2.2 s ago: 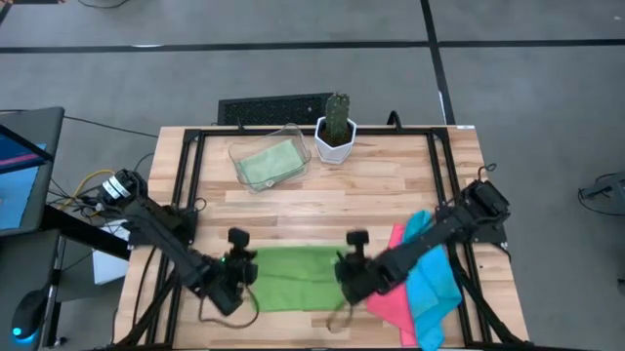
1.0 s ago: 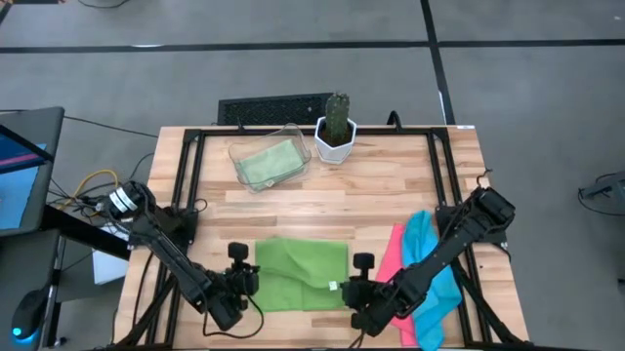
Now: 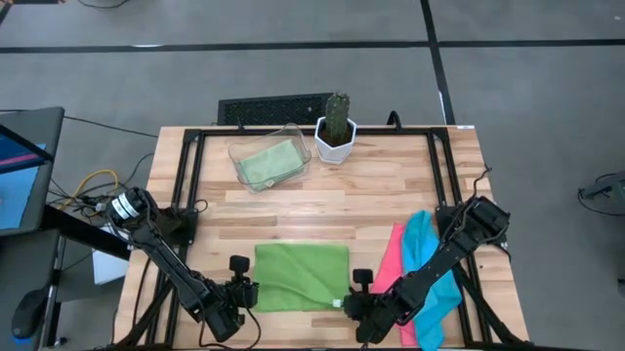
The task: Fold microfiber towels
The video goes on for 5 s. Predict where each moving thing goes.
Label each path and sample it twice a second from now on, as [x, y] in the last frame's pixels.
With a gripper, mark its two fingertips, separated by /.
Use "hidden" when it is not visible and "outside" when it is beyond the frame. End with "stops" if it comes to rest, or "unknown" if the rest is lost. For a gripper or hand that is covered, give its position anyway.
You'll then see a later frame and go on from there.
robot's left gripper: [258, 283]/[258, 283] [255, 286]/[255, 287] [252, 294]/[252, 294] [252, 303]/[252, 303] [255, 309]/[254, 313] [261, 299]/[260, 307] [261, 303]/[261, 306] [270, 290]/[270, 292] [273, 292]/[273, 292] [276, 280]/[276, 280] [276, 256]/[276, 256]
robot's right gripper: [344, 304]/[344, 304] [343, 306]/[343, 305] [345, 307]/[345, 307] [345, 307]/[345, 306] [345, 307]/[345, 306] [344, 306]/[344, 305] [347, 308]/[347, 303] [337, 301]/[338, 292] [335, 302]/[336, 295] [330, 282]/[331, 277] [330, 254]/[331, 250]

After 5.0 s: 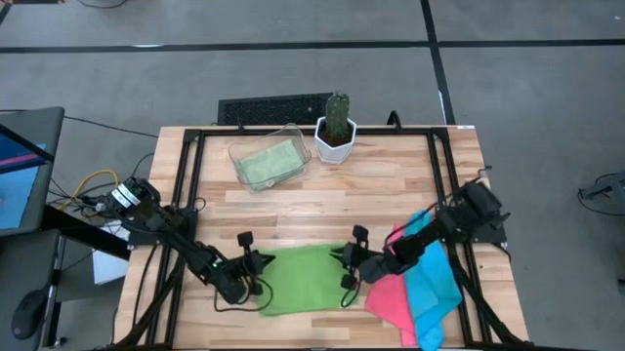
bright green microfiber towel: [306, 279] [306, 278] [313, 270] [313, 268] [314, 268] [315, 267] [316, 265] [316, 264] [316, 265] [316, 265] [307, 264]
robot's left gripper: [276, 256]/[276, 256] [268, 253]/[268, 253] [268, 251]/[268, 251] [271, 250]/[271, 250] [277, 251]/[277, 251] [275, 245]/[275, 245] [278, 242]/[278, 242] [278, 231]/[278, 231] [280, 252]/[280, 252] [284, 293]/[284, 293] [265, 286]/[265, 286]
robot's right gripper: [330, 254]/[331, 250] [334, 251]/[334, 251] [334, 241]/[334, 240] [334, 240]/[336, 235] [341, 229]/[343, 226] [346, 228]/[347, 226] [349, 219]/[350, 218] [348, 225]/[349, 224] [345, 229]/[346, 227] [344, 258]/[344, 257] [343, 258]/[343, 257]

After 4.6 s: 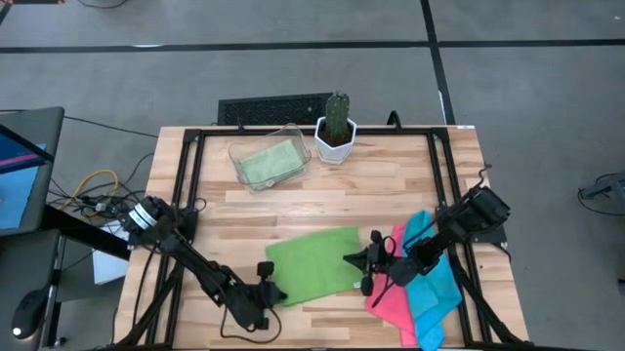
bright green microfiber towel: [316, 265] [305, 264] [305, 261] [305, 261] [307, 260] [305, 256] [300, 253] [293, 251] [290, 250] stops
robot's left gripper: [285, 297]/[285, 297] [262, 278]/[262, 278] [268, 262]/[268, 262] [284, 256]/[284, 256] [293, 254]/[293, 254] [298, 259]/[298, 259] stops
robot's right gripper: [343, 259]/[344, 257] [341, 254]/[342, 254] [350, 248]/[353, 238] [351, 249]/[353, 240] [354, 243]/[354, 242] [341, 232]/[342, 231] [323, 228]/[323, 227] [312, 221]/[312, 220] [305, 218]/[305, 217] [293, 223]/[294, 222] [295, 226]/[295, 224]

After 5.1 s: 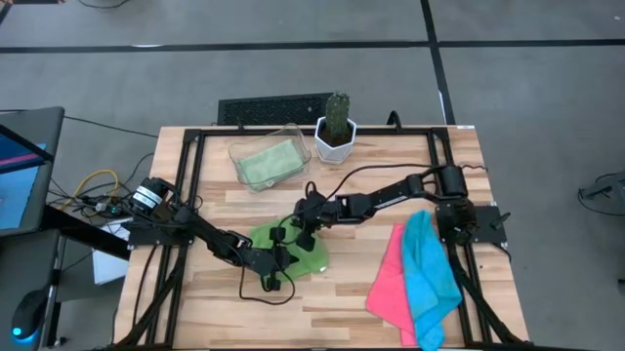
robot's left gripper: [298, 260]/[298, 260] [298, 260]/[298, 260] [299, 264]/[299, 264] [287, 264]/[287, 264] [286, 266]/[286, 266] [286, 266]/[286, 266] [286, 266]/[286, 266] [287, 266]/[287, 266] [291, 275]/[291, 275] [294, 276]/[294, 276] [296, 278]/[296, 278]
robot's right gripper: [292, 225]/[292, 223] [291, 226]/[292, 223] [285, 227]/[288, 220] [308, 265]/[307, 255] [318, 275]/[316, 264] [322, 273]/[318, 263] [319, 266]/[318, 262] [308, 265]/[308, 262] [309, 271]/[308, 268] stops

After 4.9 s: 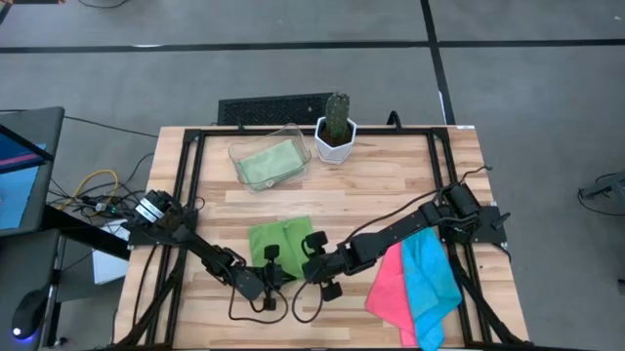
robot's left gripper: [296, 278]/[296, 278] [296, 278]/[296, 278] [295, 277]/[295, 277] [294, 276]/[294, 276] [294, 276]/[294, 276] [294, 275]/[294, 275] [297, 265]/[297, 265] [295, 289]/[295, 289] [300, 279]/[300, 279] stops
robot's right gripper: [308, 272]/[306, 266] [306, 268]/[306, 263] [305, 266]/[305, 261] [301, 265]/[301, 260] [297, 265]/[298, 260] [293, 268]/[293, 263] [294, 267]/[294, 262] [293, 262]/[294, 257] [294, 266]/[294, 261] [293, 273]/[294, 268] [289, 282]/[289, 277]

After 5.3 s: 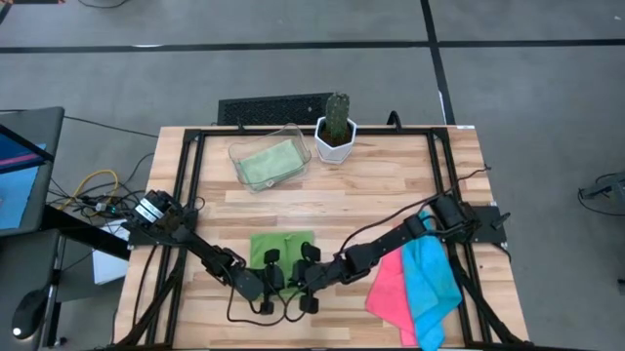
robot's left gripper: [294, 285]/[294, 285] [292, 287]/[292, 287] [284, 277]/[284, 277] [277, 279]/[277, 279] [289, 297]/[289, 297] stops
robot's right gripper: [289, 286]/[289, 282] [290, 290]/[290, 286] [288, 293]/[288, 284] [286, 298]/[285, 287] [290, 270]/[289, 260] [290, 243]/[289, 232] [290, 244]/[288, 234] [291, 243]/[290, 238] [290, 238]/[290, 236] [289, 235]/[289, 233] [288, 237]/[288, 230]

